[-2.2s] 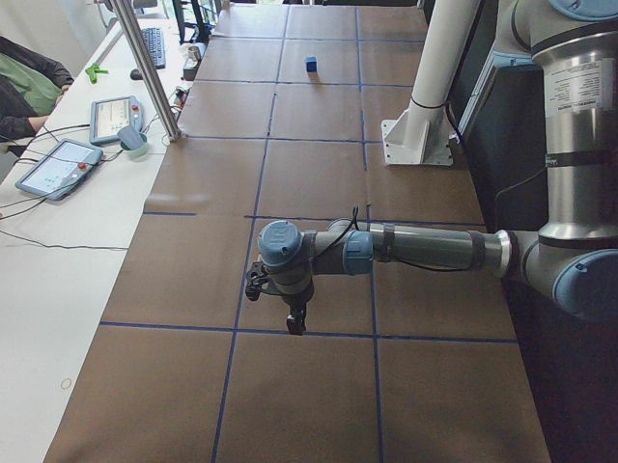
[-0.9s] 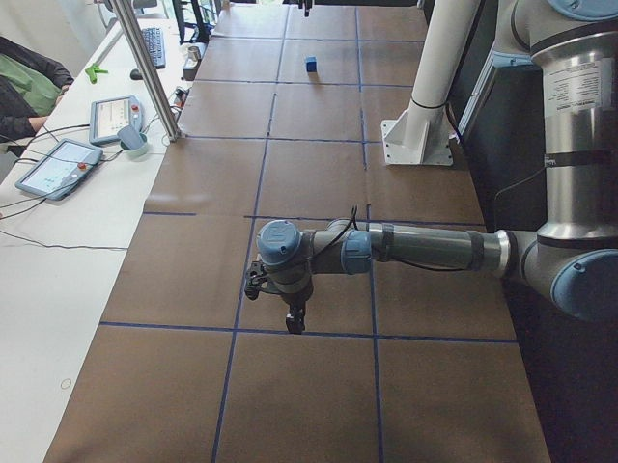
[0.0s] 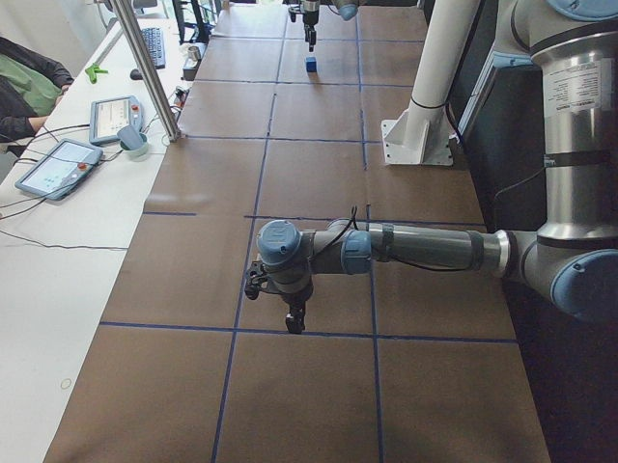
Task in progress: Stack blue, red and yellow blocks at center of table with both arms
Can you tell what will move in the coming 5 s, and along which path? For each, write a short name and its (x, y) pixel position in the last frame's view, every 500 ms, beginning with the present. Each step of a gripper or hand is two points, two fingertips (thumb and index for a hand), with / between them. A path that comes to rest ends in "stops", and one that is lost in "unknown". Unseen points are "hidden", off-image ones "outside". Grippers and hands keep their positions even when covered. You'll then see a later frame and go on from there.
blue block: (311, 65) (311, 65) (311, 65) (310, 71) (307, 93) (303, 116) (300, 134) stops
robot's left gripper: (302, 328)/(308, 295) (302, 327)/(308, 294) (302, 328)/(308, 295) (302, 327)/(308, 294) (301, 327)/(308, 294) (301, 325)/(307, 293) (301, 326)/(307, 293) (301, 325)/(308, 293) (301, 325)/(307, 292) (296, 322)/(304, 289) (271, 302)/(282, 272)
robot's right gripper: (313, 56)/(309, 48) (315, 66)/(310, 57) (317, 72)/(312, 64) (313, 75)/(310, 70) (303, 86)/(302, 81) (301, 117)/(301, 110) (302, 144)/(303, 136) (303, 145)/(304, 137) (298, 141)/(299, 130) (281, 117)/(283, 105) (271, 72)/(269, 62)

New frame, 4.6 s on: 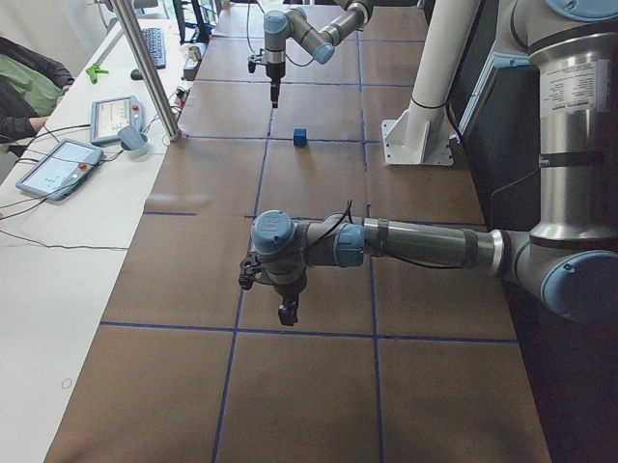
red block: hidden (300, 247) (300, 247) (300, 247) (300, 247) (300, 247) (300, 247) (300, 247) (300, 247) (296, 228) (290, 205)
robot's left gripper: (293, 320)/(301, 287) (265, 297)/(277, 267) (252, 280)/(268, 253) (264, 250)/(284, 229) (279, 240)/(299, 223) (290, 242)/(310, 225) (291, 246)/(311, 230) (291, 249)/(310, 233) (293, 252)/(310, 237) (296, 248)/(307, 238) (287, 219)/(294, 207)
robot's right gripper: (277, 109)/(279, 98) (272, 60)/(269, 51) (295, 23)/(289, 15) (312, 13)/(309, 5) stops

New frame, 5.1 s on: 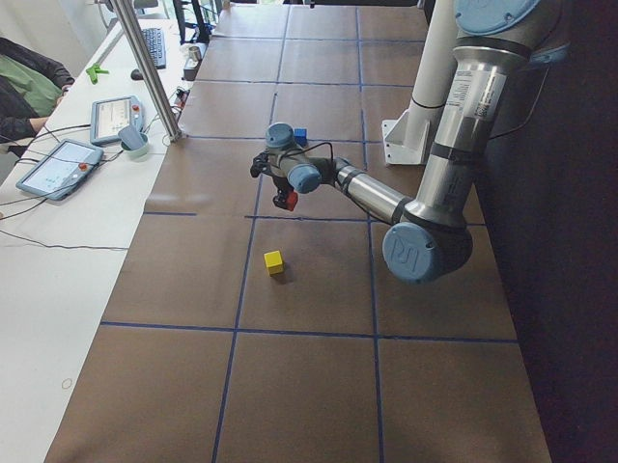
red block: (289, 200) (292, 163) (294, 126) (299, 126) stops
robot's left gripper: (285, 208)/(291, 196) (292, 159)/(295, 149) (293, 134)/(295, 125) (299, 134)/(300, 126) (300, 135)/(302, 127) (300, 136)/(302, 124) (293, 132)/(296, 117) (272, 155)/(282, 139) (252, 213)/(270, 196) (255, 246)/(280, 233) (262, 261)/(288, 251)

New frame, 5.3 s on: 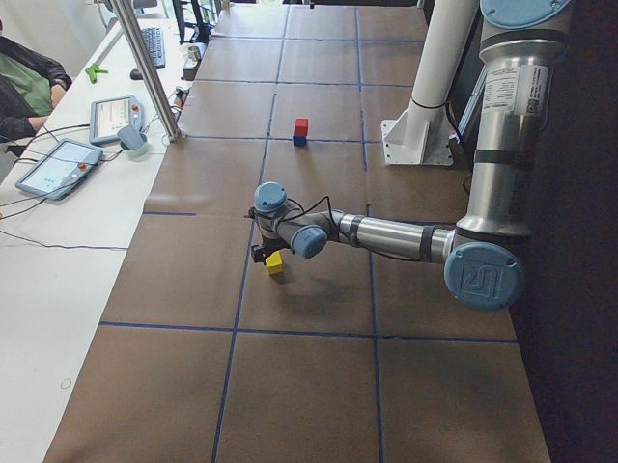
yellow block: (273, 262) (273, 260) (272, 259) (272, 259) (272, 259) (272, 259) (274, 260) (278, 258) (283, 219) (289, 172) (294, 130)
robot's left gripper: (266, 263)/(292, 253) (269, 260)/(294, 251) (264, 256)/(289, 247) (260, 259)/(286, 249) (261, 263)/(287, 252) (260, 265)/(285, 255) (265, 266)/(290, 255) (274, 265)/(288, 259) (270, 242)/(280, 231) (274, 186)/(278, 175) (298, 138)/(299, 129)

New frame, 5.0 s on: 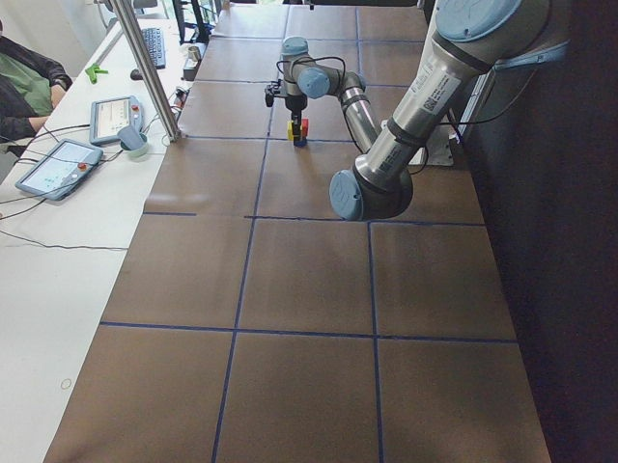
yellow block: (294, 130) (297, 123) (300, 116) stops
hand on the left: (47, 117)/(42, 126) (47, 117)/(42, 126) (47, 117)/(42, 126) (47, 117)/(42, 126) (47, 117)/(42, 126) (47, 117)/(42, 126) (47, 117)/(42, 126) (50, 113)/(45, 123) (66, 93)/(65, 102) (81, 73)/(85, 82) (86, 62)/(94, 70)
robot's left gripper: (297, 141)/(297, 132) (303, 122)/(303, 114) (304, 123)/(304, 115) (304, 123)/(304, 115) (300, 124)/(301, 116) (300, 126)/(301, 117) (301, 125)/(301, 115) (291, 117)/(293, 102) (274, 137)/(280, 120) (256, 218)/(270, 196) (282, 303)/(294, 273)

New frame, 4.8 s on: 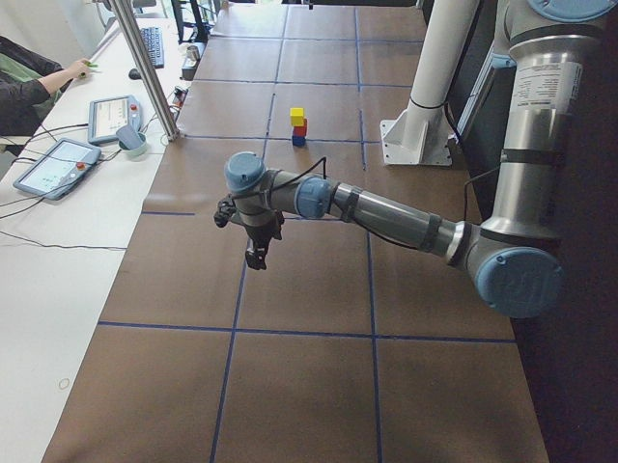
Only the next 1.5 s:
green-handled tool: (88, 68) (81, 66) (74, 65) (69, 64)
hand on the left: (90, 62)/(97, 70) (82, 63)/(91, 70) (74, 64)/(86, 69) (69, 65)/(82, 68)
robot's left gripper: (266, 269)/(280, 242) (294, 328)/(303, 295) (302, 338)/(309, 304) (301, 331)/(308, 297)

